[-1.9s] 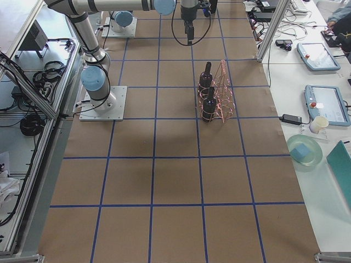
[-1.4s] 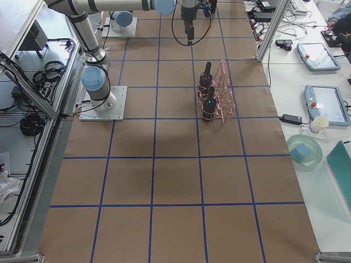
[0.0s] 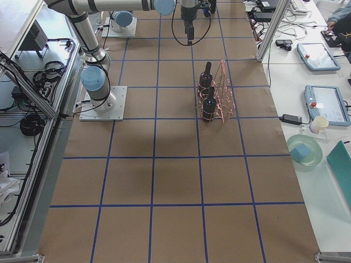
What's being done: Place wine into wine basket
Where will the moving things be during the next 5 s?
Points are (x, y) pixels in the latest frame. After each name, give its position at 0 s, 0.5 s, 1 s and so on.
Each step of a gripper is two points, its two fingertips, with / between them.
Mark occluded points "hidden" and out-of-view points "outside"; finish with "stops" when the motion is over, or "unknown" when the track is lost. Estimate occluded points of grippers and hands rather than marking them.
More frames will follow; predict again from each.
dark wine bottle: (213, 2) (213, 2) (213, 2) (213, 2) (213, 2) (213, 2) (213, 1) (211, 4) (207, 13) (199, 21) (191, 29)
robot's left gripper: outside outside outside outside outside outside outside outside outside (201, 6)/(201, 9) (191, 17)/(191, 19)

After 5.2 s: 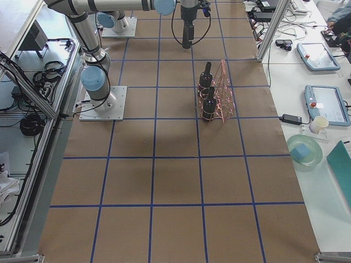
robot's left gripper: (190, 18)/(190, 20) (190, 18)/(190, 21) (190, 19)/(190, 22) (190, 12)/(192, 19) outside/(199, 3) outside outside outside stops
robot's right gripper: (187, 35)/(190, 45) (187, 35)/(190, 45) (187, 35)/(190, 45) (187, 34)/(190, 45) (190, 30)/(193, 41) (189, 30)/(192, 40) (183, 16)/(184, 25) (179, 2)/(179, 11) (182, 8)/(181, 17) (188, 15)/(187, 24) (190, 19)/(189, 27)

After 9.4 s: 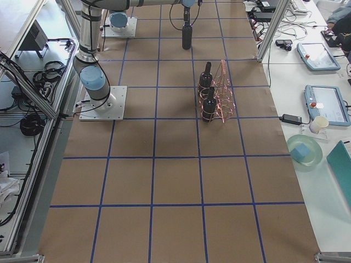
dark wine bottle: (187, 33) (187, 33) (187, 32) (186, 32) (186, 31) (184, 38) (180, 50) (189, 59) (203, 67) (215, 74) (215, 77)
robot's right gripper: (188, 17)/(186, 25) (188, 19)/(187, 24) (187, 20)/(187, 24) (187, 19)/(187, 22) (186, 18)/(185, 21) (185, 19)/(184, 23) (179, 29)/(180, 33) (190, 44)/(191, 48) (208, 53)/(210, 57) (215, 59)/(218, 63) (213, 62)/(216, 66)

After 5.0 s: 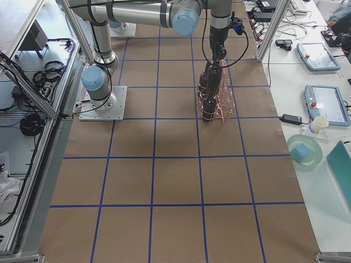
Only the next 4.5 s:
dark wine bottle: (215, 77) (213, 79) (212, 81) (211, 83) (210, 85) (210, 88) (209, 92) stops
robot's right gripper: (214, 61)/(216, 66) (212, 63)/(214, 67) (212, 65)/(214, 69) (211, 66)/(213, 71) (210, 70)/(212, 74) (210, 75)/(213, 80) (210, 79)/(212, 84) (210, 80)/(212, 85) (212, 66)/(216, 78) (200, 38)/(201, 49)

